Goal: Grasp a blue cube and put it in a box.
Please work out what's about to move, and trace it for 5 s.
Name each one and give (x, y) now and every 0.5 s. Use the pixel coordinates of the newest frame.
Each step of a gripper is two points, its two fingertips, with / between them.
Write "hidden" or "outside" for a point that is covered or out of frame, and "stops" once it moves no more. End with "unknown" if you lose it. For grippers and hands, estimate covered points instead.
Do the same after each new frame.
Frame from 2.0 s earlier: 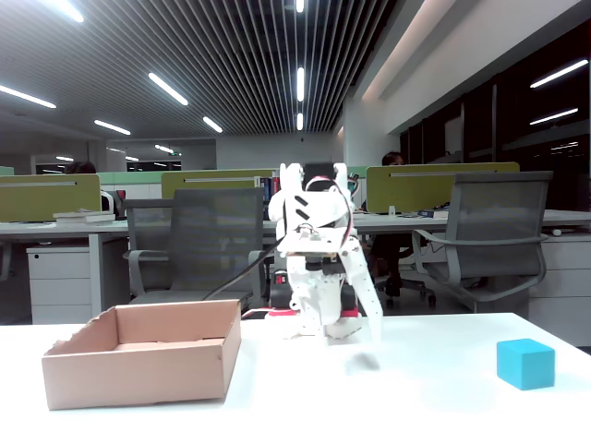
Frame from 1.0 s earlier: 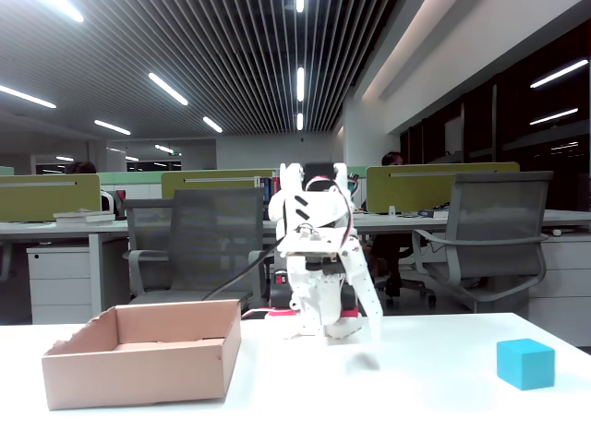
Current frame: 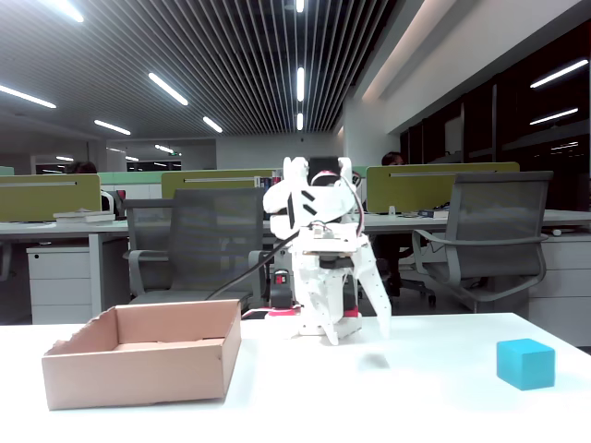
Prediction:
blue cube: (525, 364) (525, 364) (525, 364) (525, 364) (525, 364) (526, 364) (526, 364) (527, 363) (529, 363) (525, 358) (510, 336)
white robot gripper: (335, 344)/(387, 337) (360, 287)/(420, 277) (403, 272)/(470, 256) (463, 303)/(528, 283) (491, 340)/(555, 320) (502, 356)/(560, 338) (510, 366)/(562, 351) (517, 374)/(563, 362) (515, 373)/(559, 362) (509, 371)/(549, 359) (490, 349)/(536, 339)

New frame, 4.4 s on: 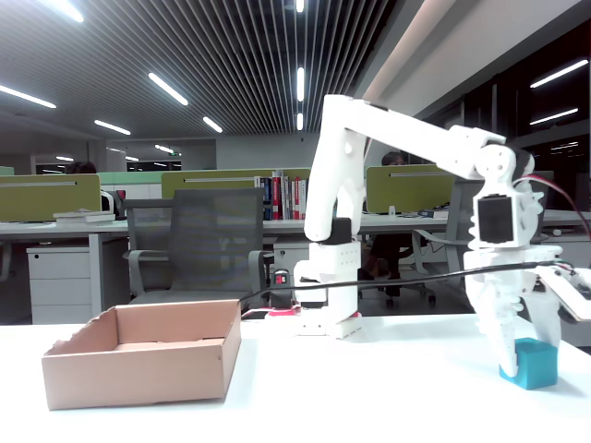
blue cube: (528, 363) (513, 341) (498, 318) (483, 296) (365, 263) (265, 245) (209, 256) (186, 278) (180, 312) (181, 339) (181, 346)
white robot gripper: (513, 376)/(551, 363) (494, 354)/(538, 343) (476, 332)/(525, 323) (457, 310)/(513, 303) (342, 274)/(389, 273) (248, 255)/(280, 257) (202, 265)/(213, 268) (182, 288)/(184, 292) (179, 321)/(179, 326) (180, 346)/(182, 352) (180, 351)/(182, 358)

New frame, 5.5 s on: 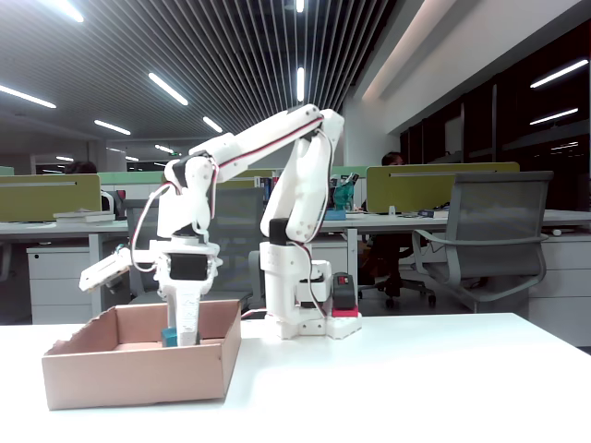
white robot gripper: (180, 352)/(187, 361) (178, 338)/(190, 345) (167, 297)/(175, 302) (168, 300)/(182, 307) (172, 317)/(188, 328) (178, 317)/(197, 328) (176, 316)/(193, 326) (175, 315)/(189, 325) (185, 320)/(200, 330) (191, 323)/(207, 333) (191, 323)/(207, 333)

